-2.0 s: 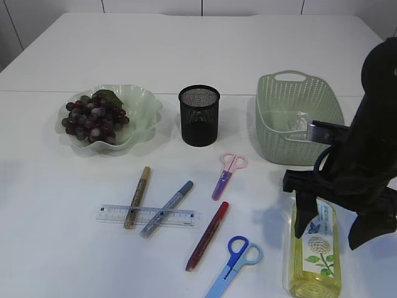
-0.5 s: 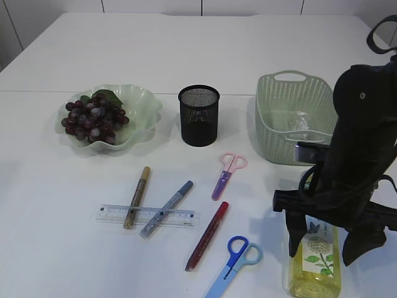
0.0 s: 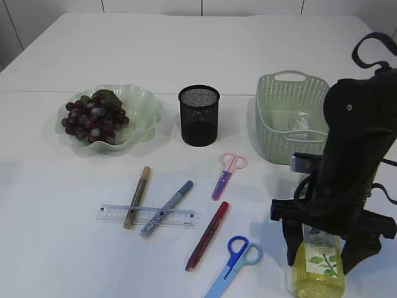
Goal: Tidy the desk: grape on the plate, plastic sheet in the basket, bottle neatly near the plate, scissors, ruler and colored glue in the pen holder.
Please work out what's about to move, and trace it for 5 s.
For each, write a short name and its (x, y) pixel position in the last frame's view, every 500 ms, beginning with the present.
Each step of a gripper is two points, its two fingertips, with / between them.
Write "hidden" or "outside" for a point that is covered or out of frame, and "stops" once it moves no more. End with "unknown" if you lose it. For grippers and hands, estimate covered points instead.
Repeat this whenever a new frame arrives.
bottle of yellow tea: (316, 241) (316, 242) (316, 242) (317, 241) (321, 234) (316, 208) (305, 179) (272, 153) (222, 129) (214, 90) (207, 78)
robot's left gripper: outside outside outside outside outside outside outside outside outside (18, 69)/(40, 70) (51, 117)/(71, 116)
robot's right gripper: (294, 264)/(342, 270) (293, 268)/(341, 274) (296, 268)/(336, 274) (300, 269)/(336, 272) (313, 272)/(346, 267) (310, 245)/(340, 237) (295, 216)/(321, 204) (262, 196)/(284, 184) (217, 189)/(232, 171) (204, 154)/(218, 135) (194, 150)/(207, 130)

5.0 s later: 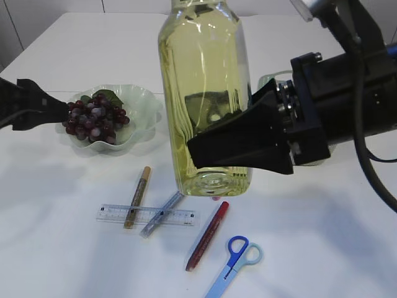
bottle of yellow tea: (207, 78) (206, 74) (206, 74) (205, 73) (202, 76) (198, 83) (195, 90) (194, 95) (196, 95) (199, 93) (201, 92)
robot's left gripper: (51, 117)/(71, 116) (80, 140)/(97, 136) (129, 130)/(140, 121) (138, 106)/(139, 94) (121, 76)/(120, 67) (121, 65)/(118, 49) (151, 57)/(147, 37) (170, 78)/(167, 60) (195, 83)/(195, 67) (206, 81)/(207, 67) (215, 76)/(217, 62)
robot's right gripper: (194, 150)/(207, 130) (194, 148)/(206, 128) (194, 147)/(206, 128) (194, 148)/(206, 128) (178, 100)/(194, 93) (183, 124)/(197, 110) (182, 155)/(192, 138) (181, 160)/(191, 144) (182, 161)/(191, 145) (182, 161)/(191, 145) (184, 157)/(193, 142)

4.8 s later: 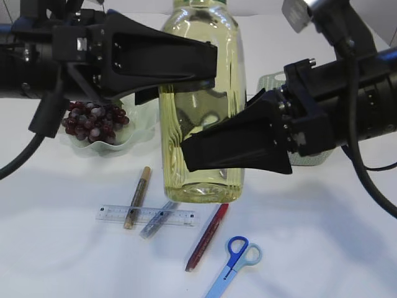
bottle of yellow tea: (202, 91) (197, 96) (197, 96) (197, 96) (197, 95) (198, 95) (198, 96) (197, 96) (192, 96) (187, 95) (181, 96)
robot's left gripper: (214, 76)/(215, 63) (219, 84)/(221, 73) (219, 84)/(222, 73) (220, 81)/(222, 71) (220, 81)/(222, 71) (220, 81)/(223, 72) (222, 79)/(224, 69) (222, 80)/(225, 69) (219, 77)/(223, 67) (212, 73)/(216, 62) (199, 81)/(202, 72)
robot's right gripper: (184, 158)/(193, 143) (182, 163)/(191, 147) (182, 163)/(191, 147) (182, 163)/(191, 147) (183, 164)/(191, 148) (182, 167)/(192, 147) (181, 169)/(193, 147) (182, 168)/(193, 148) (185, 177)/(199, 154) (188, 182)/(203, 161) (191, 188)/(206, 166)

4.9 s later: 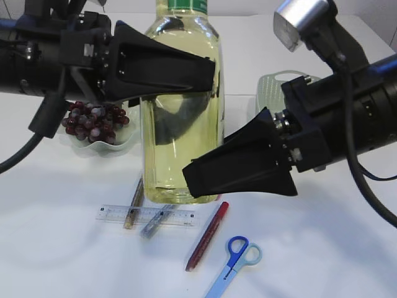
bottle of yellow tea: (182, 95) (175, 100) (167, 105) (160, 119) (136, 144) (103, 159) (69, 171) (34, 182) (14, 156) (2, 114) (6, 79)
robot's left gripper: (204, 81)/(207, 73) (192, 92)/(195, 88) (189, 102)/(194, 99) (184, 116)/(189, 118) (160, 147)/(169, 155) (109, 167)/(122, 178) (68, 178)/(89, 186) (36, 180)/(63, 186) outside/(14, 177) outside/(13, 102) outside/(25, 80)
robot's right gripper: (190, 187)/(205, 165) (204, 217)/(214, 190) (244, 235)/(261, 213) (308, 253)/(333, 230) (321, 257)/(347, 233) (321, 251)/(346, 227) (322, 251)/(348, 227) (323, 250)/(349, 226) (323, 250)/(349, 226) (323, 250)/(349, 226) (331, 222)/(367, 205)

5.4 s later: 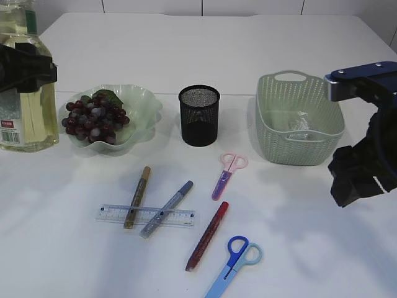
bottle of yellow tea: (25, 78) (28, 79) (35, 86) (42, 93) (47, 91) (52, 87) (41, 81) (33, 89) (35, 96) stops
robot's left gripper: (19, 74)/(50, 72) (24, 79)/(54, 73) (32, 93)/(58, 78) (41, 92)/(71, 88) (35, 87)/(66, 91) (48, 72)/(77, 77) (39, 74)/(67, 77) (33, 82)/(59, 83) (39, 92)/(65, 93) stops
robot's right gripper: (340, 199)/(379, 184) (341, 195)/(380, 180) (346, 195)/(385, 179) (348, 195)/(387, 178) (337, 166)/(379, 155) (341, 154)/(383, 142) (340, 157)/(382, 144) (341, 150)/(381, 133) (334, 150)/(372, 127) (359, 183)/outside (333, 171)/(372, 154)

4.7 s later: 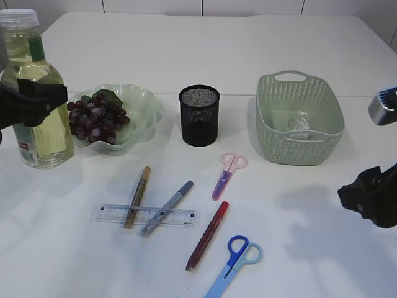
bottle of yellow tea: (36, 97) (36, 97) (38, 101) (45, 111) (51, 122) (53, 131) (55, 135) (58, 139) stops
robot's left gripper: (39, 92)/(65, 93) (39, 91)/(65, 93) (43, 98)/(68, 99) (64, 105)/(87, 108) (54, 113)/(78, 115) (50, 124)/(74, 125) (53, 135)/(77, 136) (58, 133)/(82, 135) (59, 133)/(82, 135) (56, 133)/(85, 135) (56, 133)/(85, 135)
robot's right gripper: (343, 201)/(380, 183) (336, 179)/(374, 160) (347, 185)/(385, 160) (350, 184)/(388, 157) (350, 181)/(387, 153) (349, 179)/(387, 150) stops

